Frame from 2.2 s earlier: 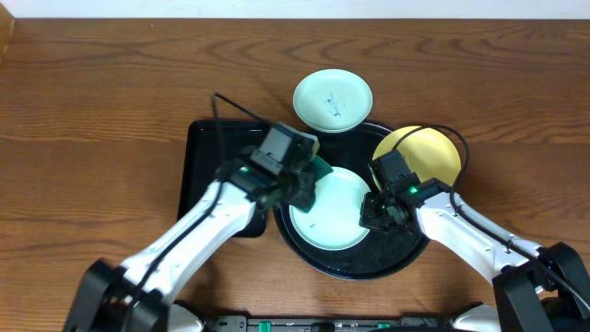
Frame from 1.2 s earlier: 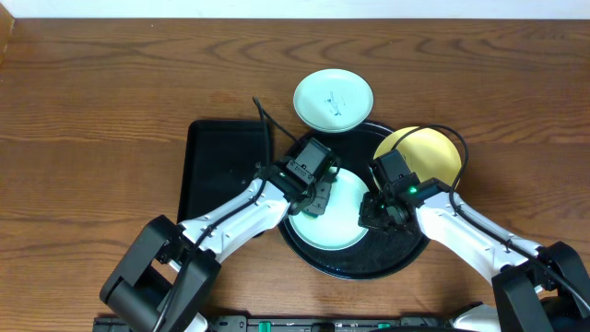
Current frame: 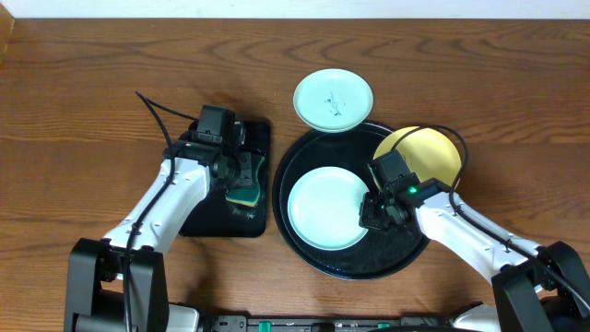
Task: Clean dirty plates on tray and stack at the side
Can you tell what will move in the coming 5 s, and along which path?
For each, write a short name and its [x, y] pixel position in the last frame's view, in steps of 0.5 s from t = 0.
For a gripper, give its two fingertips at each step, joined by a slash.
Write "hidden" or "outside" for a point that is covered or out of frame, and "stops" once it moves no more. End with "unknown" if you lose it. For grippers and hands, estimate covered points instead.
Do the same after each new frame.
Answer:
mint green plate: [329, 208] [329, 208] [339, 189] [351, 177] [362, 169] [369, 165] [376, 156] [419, 145] [525, 158] [517, 168] [509, 179]
robot's left gripper: [243, 164]/[263, 163] [235, 171]/[263, 171] stops
robot's right gripper: [369, 221]/[370, 222] [368, 218]/[368, 218] [377, 197]/[377, 197] [403, 176]/[403, 176] [395, 158]/[395, 158] [390, 134]/[390, 134] [415, 158]/[415, 158] [464, 149]/[464, 149] [547, 195]/[547, 195] [545, 216]/[545, 216] [509, 172]/[520, 186]

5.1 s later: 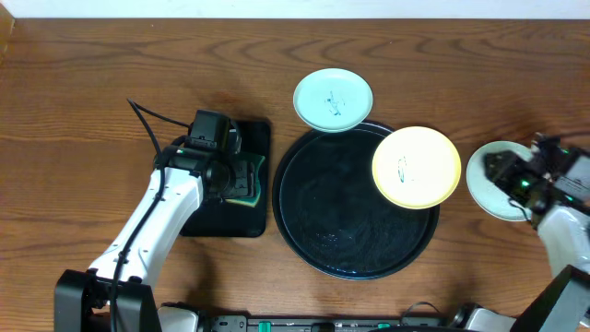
green and yellow sponge: [245, 180] [245, 180] [245, 180] [245, 180] [245, 180] [245, 180] [244, 178] [240, 173] [237, 168] [236, 161] [237, 157]
yellow plate: [417, 167] [417, 167] [401, 175] [382, 184] [366, 191] [353, 195] [346, 196] stops
robot's left gripper: [234, 174]/[263, 174] [234, 174]/[263, 174] [234, 174]/[263, 174] [234, 174]/[262, 174] [234, 174]/[263, 174] [235, 163]/[263, 163] [242, 168]/[261, 168] [248, 169]/[250, 169] [239, 156]/[241, 157] [234, 150]/[235, 151] [235, 148]/[236, 149]
robot's right gripper: [492, 159]/[504, 170] [446, 155]/[463, 160] [451, 162]/[453, 163] [435, 172]/[435, 172] [400, 194]/[400, 194] [385, 195]/[385, 195] stops

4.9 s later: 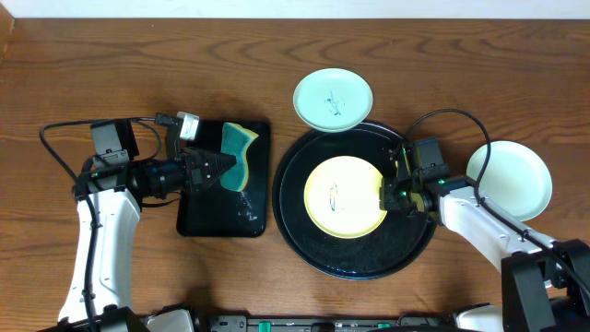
green and yellow sponge: [237, 157] [237, 157] [211, 171] [245, 177] [320, 179] [332, 187] [337, 192] [341, 190] [323, 182] [261, 175] [234, 181]
robot's left gripper: [234, 148]/[236, 149] [235, 148]/[236, 149] [198, 159]/[200, 158] [238, 175]/[241, 175] [330, 163]/[333, 163] [353, 191]/[356, 192] [350, 169]/[352, 170] [361, 199]/[364, 200] [332, 175]/[335, 176] [258, 147]/[261, 146] [228, 169]/[251, 166]

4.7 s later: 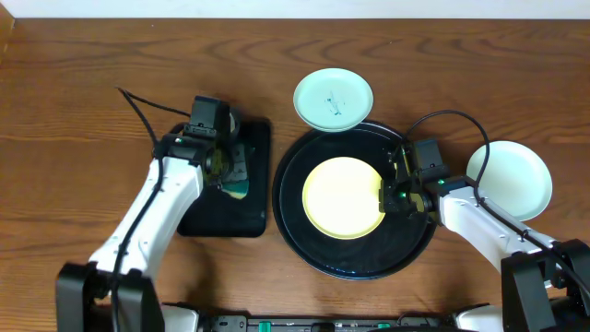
green and yellow sponge: [237, 172] [231, 186] stops
yellow plate: [344, 197] [344, 197] [344, 197] [344, 197] [344, 197] [343, 181] [359, 168] [371, 166] [357, 149] [364, 144] [382, 158]
robot's left gripper: [243, 156]/[245, 156] [227, 166]/[253, 163] [228, 162]/[255, 159] [240, 174]/[243, 174] [222, 181]/[253, 177] stops
robot's right gripper: [385, 198]/[385, 198] [385, 198]/[385, 198] [385, 198]/[385, 198] [385, 198]/[385, 198] [385, 198]/[385, 198] [377, 187]/[377, 187] [394, 170]/[394, 170] [416, 155]/[416, 155] [385, 140]/[385, 140] [391, 137]/[391, 137] [409, 145]/[409, 145]

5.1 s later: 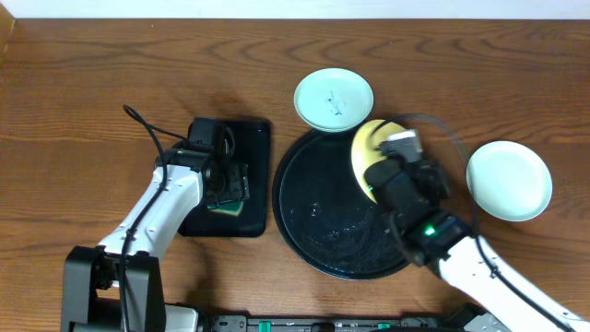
yellow plate: [385, 162] [444, 150] [481, 167] [510, 181] stops
mint green plate: [333, 100] [333, 100] [333, 100] [333, 100] [333, 100] [333, 100] [333, 100] [332, 112] [328, 142] [330, 164] [340, 174]
robot's right gripper: [420, 153]/[420, 153] [482, 172]/[482, 172] [528, 208]/[528, 208] [515, 189]/[522, 206] [438, 128]/[456, 138] [381, 92]/[403, 99] [344, 112]/[362, 127] [340, 123]/[353, 135] [355, 152]/[355, 152] [377, 187]/[378, 188] [380, 173]/[387, 174]

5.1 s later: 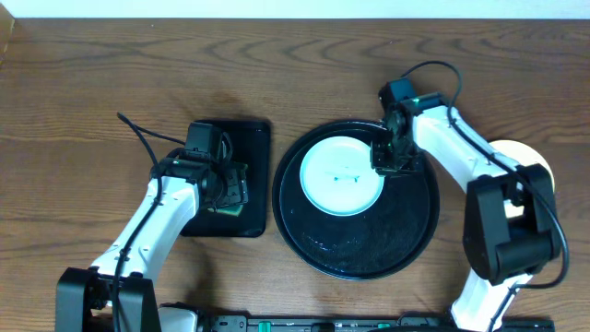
robot's left gripper: [219, 185]/[252, 181] [219, 185]/[252, 181] [219, 186]/[252, 181] [220, 184]/[253, 179] [226, 170]/[253, 167] [229, 175]/[251, 172] [232, 175]/[246, 173] [235, 172]/[237, 171] [223, 176]/[247, 173] [227, 179]/[248, 176] [228, 182]/[248, 179]
robot's right gripper: [382, 174]/[389, 175] [378, 163]/[390, 162] [378, 164]/[378, 164] [373, 174]/[373, 174] stops

